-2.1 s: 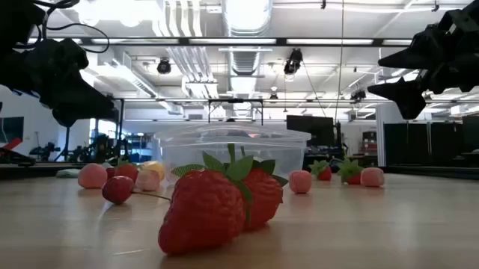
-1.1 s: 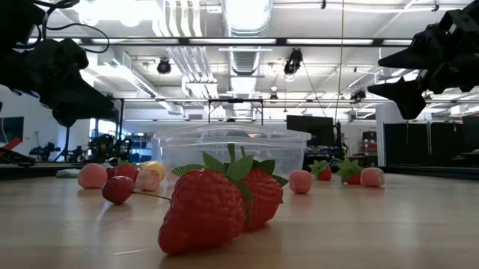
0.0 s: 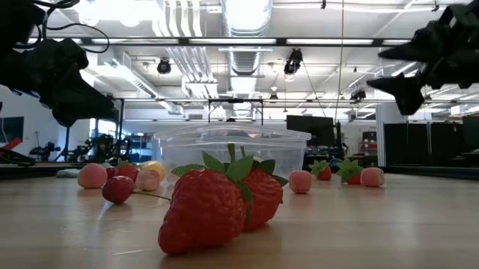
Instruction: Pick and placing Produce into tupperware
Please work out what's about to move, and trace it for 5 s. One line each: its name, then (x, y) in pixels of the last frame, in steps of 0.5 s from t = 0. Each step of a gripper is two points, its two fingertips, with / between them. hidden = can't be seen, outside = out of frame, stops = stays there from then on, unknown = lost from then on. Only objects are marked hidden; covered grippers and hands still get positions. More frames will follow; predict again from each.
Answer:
small red strawberry with green leaves: (322, 172) (322, 172) (322, 172) (322, 172) (322, 172) (322, 172) (322, 172) (322, 172) (322, 172) (318, 161) (312, 143)
robot's left gripper: (111, 122)/(109, 116) (111, 122)/(109, 116) (111, 122)/(109, 116) (112, 122)/(111, 116) (125, 92)/(126, 80) (129, 78)/(130, 63) (131, 55)/(131, 39) (133, 59)/(133, 44) (134, 63)/(135, 49) stops
robot's right gripper: (376, 56)/(366, 82) outside/(372, 28) (378, 4)/(370, 32) (335, 19)/(343, 42) (351, 95)/(368, 101) (335, 115)/(341, 116) (341, 141)/(338, 138) (339, 169)/(330, 165) (325, 179)/(317, 173) (324, 177)/(320, 173) (306, 143)/(306, 143)

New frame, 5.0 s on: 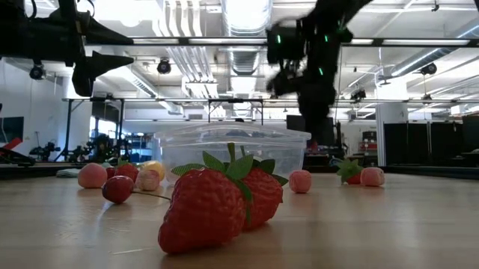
small red strawberry with green leaves: (312, 143) hidden hidden (177, 175) stops
round pink fruit: (92, 176) (92, 176) (92, 176) (92, 176) (92, 176) (88, 176) (96, 176) (116, 133) (138, 78) (176, 91) (212, 134)
robot's left gripper: (135, 66)/(136, 52) (133, 80)/(133, 67) (93, 114)/(85, 102) (80, 144)/(69, 134) (96, 159)/(85, 153) (95, 179)/(83, 175) (103, 188)/(91, 188) (109, 169)/(101, 169) (149, 84)/(144, 80) (191, 96)/(186, 91) (223, 139)/(223, 136)
robot's right gripper: (306, 143)/(306, 143) (258, 104)/(260, 111) (225, 121)/(238, 128) (252, 79)/(263, 83) (300, 81)/(311, 82) (328, 105)/(335, 101) (331, 111)/(337, 106) (329, 110)/(335, 105) (325, 109)/(330, 105) (327, 106)/(332, 102) (349, 95)/(353, 93)

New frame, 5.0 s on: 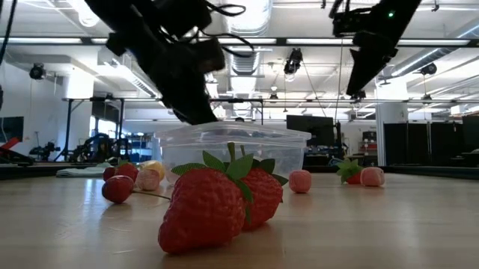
red strawberry with green leaves: (352, 173) (352, 173) (352, 173) (352, 173) (352, 173) (353, 174) (353, 174) (353, 174) (351, 173) (342, 162) (323, 137)
pink fruit cube: (372, 177) (372, 177) (372, 177) (372, 177) (372, 177) (379, 177) (386, 178) stops
robot's left gripper: (223, 139)/(223, 136) (227, 148)/(229, 143) (202, 105)/(202, 102) (158, 99)/(157, 99) (135, 122)/(132, 125) (134, 123)/(131, 126) (125, 134)/(120, 139) stops
robot's right gripper: (349, 95)/(353, 93) (355, 93)/(360, 91) (347, 90)/(353, 90) (353, 124)/(356, 123) (357, 154)/(357, 152) (360, 174)/(359, 173) (348, 181)/(347, 178) (357, 184)/(355, 181) (353, 183)/(352, 181) (348, 179)/(348, 178) (316, 135)/(318, 137)

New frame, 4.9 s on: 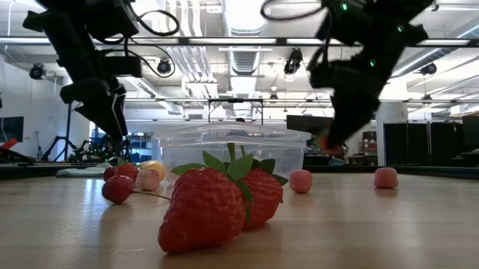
red strawberry with green leaves: (329, 143) (299, 110) (265, 117) (277, 170) stops
dark red cherry: (112, 175) (112, 175) (112, 175) (112, 175) (112, 175) (112, 175) (112, 175) (112, 175) (112, 175) (112, 175) (141, 126)
robot's left gripper: (125, 133)/(121, 138) (131, 131)/(128, 135) (128, 133)/(123, 138) (126, 134)/(119, 140) (131, 134)/(122, 139) (123, 153)/(112, 158) (116, 158)/(102, 159) (122, 167)/(107, 169) (119, 181)/(104, 186) (117, 181)/(110, 184) (126, 149)/(122, 151)
robot's right gripper: (327, 148)/(329, 150) (299, 116)/(299, 118) (263, 124)/(265, 127) (251, 122)/(263, 129) (272, 91)/(289, 100) (307, 84)/(319, 88) (350, 97)/(364, 101) (365, 119)/(377, 121) (364, 125)/(376, 126) (360, 123)/(372, 125) (357, 122)/(370, 125)

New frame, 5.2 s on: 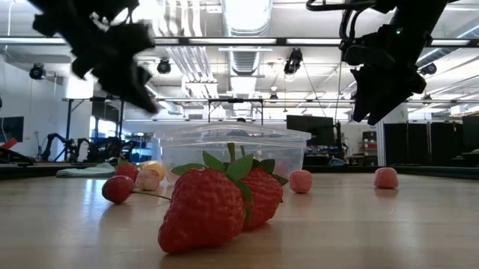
pink fruit cube: (386, 178) (386, 178) (386, 178) (386, 178) (386, 178) (386, 178) (386, 178) (386, 178) (371, 158) (317, 116) (271, 99)
dark red cherry: (153, 107) (192, 104) hidden hidden hidden hidden hidden hidden hidden hidden hidden
robot's left gripper: (161, 108)/(158, 108) (199, 109)/(193, 109) (212, 121)/(202, 116) (193, 104)/(183, 100) (160, 114)/(149, 116) (144, 135)/(133, 140) (145, 137)/(134, 142) (140, 142)/(128, 147) (131, 148)/(119, 154) (113, 152)/(105, 156) (117, 147)/(111, 150)
robot's right gripper: (356, 122)/(369, 125) (354, 121)/(367, 124) (358, 122)/(366, 124) (389, 138)/(384, 137) (391, 158)/(383, 157) (397, 181)/(386, 176) (385, 183)/(375, 178) (382, 183)/(377, 181) (379, 179)/(378, 178) (309, 97)/(310, 102) (244, 103)/(250, 107)

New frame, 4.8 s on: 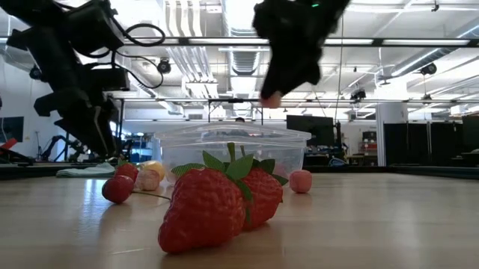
red strawberry with green leaves: (127, 173) (127, 173) (127, 173) (127, 173) (127, 173) (129, 173) (125, 173) (125, 173) (127, 159) (148, 99) (190, 96)
robot's left gripper: (112, 150)/(105, 153) (125, 142)/(119, 144) (122, 142)/(108, 143) (121, 140)/(106, 137) (125, 163)/(111, 167) (135, 163)/(123, 169) (136, 174)/(125, 181) (136, 178)/(125, 185) (131, 177)/(123, 182) (165, 83)/(159, 80) (210, 107)/(207, 106)
robot's right gripper: (262, 99)/(266, 103) (238, 100)/(252, 107) (261, 72)/(277, 75) (330, 69)/(340, 69) (349, 90)/(362, 93) (352, 101)/(364, 103) (354, 108)/(366, 109) (354, 108)/(367, 109) (354, 108)/(367, 109) (358, 109)/(368, 109) (385, 119)/(390, 117)

